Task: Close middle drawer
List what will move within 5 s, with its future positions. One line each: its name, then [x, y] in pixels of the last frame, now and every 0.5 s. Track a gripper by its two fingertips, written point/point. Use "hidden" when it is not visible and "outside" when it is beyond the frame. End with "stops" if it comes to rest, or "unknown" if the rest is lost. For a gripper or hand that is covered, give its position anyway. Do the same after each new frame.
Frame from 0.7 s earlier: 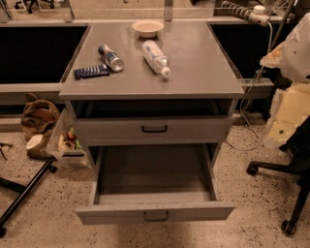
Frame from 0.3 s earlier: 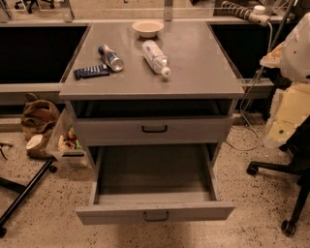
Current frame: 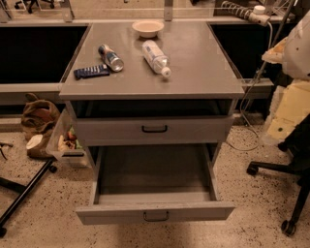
gray drawer with black handle: [155, 182] [155, 182] [155, 182] [155, 182] [155, 182] [155, 182] [155, 182] [155, 182] [155, 182] [154, 178] [155, 174]
robot gripper: [267, 142]/[263, 58] [224, 156]/[230, 81] [203, 168]/[213, 96] [194, 178]/[205, 109] [185, 188]/[196, 121] [186, 210]/[199, 152] [187, 233]/[201, 183] [187, 246]/[202, 205] [184, 246]/[199, 207] [180, 246]/[194, 209] [173, 246]/[186, 205]

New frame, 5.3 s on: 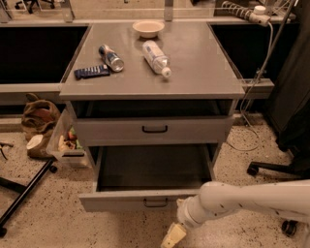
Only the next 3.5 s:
gray drawer with black handle: [155, 172] [154, 168] [154, 160] [153, 159] [153, 158] [154, 157] [154, 155] [154, 154]
robot gripper: [164, 246]/[177, 201] [154, 236]/[167, 192] [140, 217]/[151, 173] [144, 218]/[156, 174] [154, 219]/[168, 176] [160, 217]/[174, 175] [158, 215]/[171, 176] [156, 213]/[169, 176]

